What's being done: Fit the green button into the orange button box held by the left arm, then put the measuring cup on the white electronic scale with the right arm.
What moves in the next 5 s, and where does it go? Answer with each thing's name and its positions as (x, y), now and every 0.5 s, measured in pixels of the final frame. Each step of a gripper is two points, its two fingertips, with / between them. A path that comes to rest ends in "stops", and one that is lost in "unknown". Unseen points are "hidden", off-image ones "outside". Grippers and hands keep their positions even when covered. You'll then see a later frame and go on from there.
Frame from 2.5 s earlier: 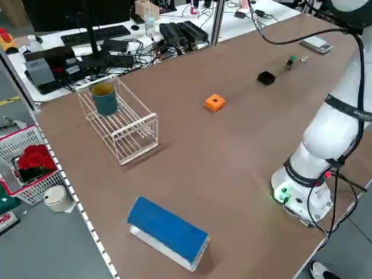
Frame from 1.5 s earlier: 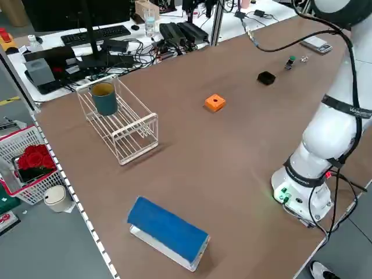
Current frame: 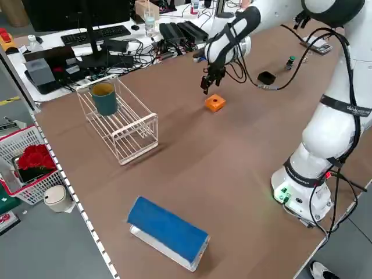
green push button: (290, 62) (290, 62) (290, 62) (290, 62) (290, 63) (289, 63) (286, 60) (282, 58) (277, 58) (270, 66) (269, 71)
left gripper: (206, 94)/(218, 85) (210, 95)/(223, 87) (209, 100)/(222, 92) (209, 102)/(221, 94) (209, 102)/(221, 94) (209, 102)/(221, 94) (209, 103)/(222, 95) (210, 105)/(222, 97) (210, 106)/(222, 98) (209, 106)/(222, 98) (208, 103)/(220, 94)
right gripper: (295, 29)/(303, 28) (296, 50)/(305, 49) (291, 61)/(297, 59) (287, 67)/(292, 64) (287, 66)/(292, 64) (288, 65)/(292, 63) (284, 62)/(288, 61) (279, 59)/(284, 59) (275, 59)/(279, 59) (268, 67)/(273, 67) (267, 70)/(272, 71)

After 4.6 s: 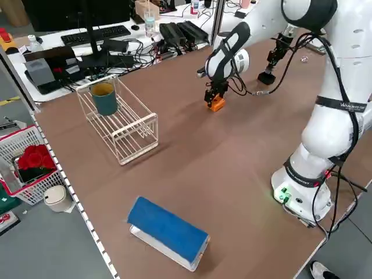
orange button box: (216, 103) (215, 99) (214, 91) (216, 78) (219, 66) (229, 60) (240, 53) (250, 57) (260, 60) (270, 64) (270, 64)
left gripper: (209, 106)/(221, 98) (207, 102)/(220, 93) (207, 94)/(219, 85) (209, 80)/(221, 72) (212, 69)/(224, 60) (223, 62)/(235, 55) (234, 56)/(245, 49) (244, 60)/(255, 53) (255, 63)/(265, 56) (266, 66)/(276, 60) (265, 67)/(275, 60)
right gripper: (267, 69)/(271, 69) (267, 71)/(272, 71) (267, 72)/(272, 73) (267, 71)/(273, 72) (268, 68)/(275, 69) (272, 53)/(281, 52) (276, 37)/(288, 35) (284, 36)/(296, 35) (292, 35)/(303, 34) (299, 34)/(310, 34) (300, 36)/(311, 36)

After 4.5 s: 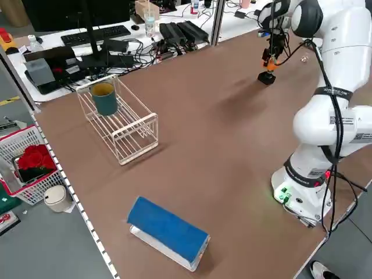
right gripper: (299, 34)/(310, 34) (300, 36)/(311, 36) (302, 38)/(312, 38) (302, 40)/(312, 40) (303, 42)/(312, 42) (303, 45)/(312, 45) (303, 47)/(311, 47) (302, 50)/(309, 51) (302, 53)/(308, 54) (302, 55)/(307, 55) (302, 56)/(307, 56)

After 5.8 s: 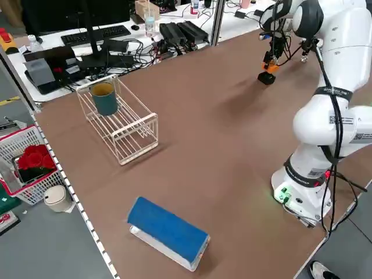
right gripper: (302, 56)/(306, 57) (302, 56)/(306, 57) (303, 56)/(306, 57) (303, 56)/(306, 57) (303, 55)/(307, 55) (303, 54)/(307, 54) (305, 51)/(309, 52) (310, 46)/(313, 47) (314, 42)/(318, 42) stops

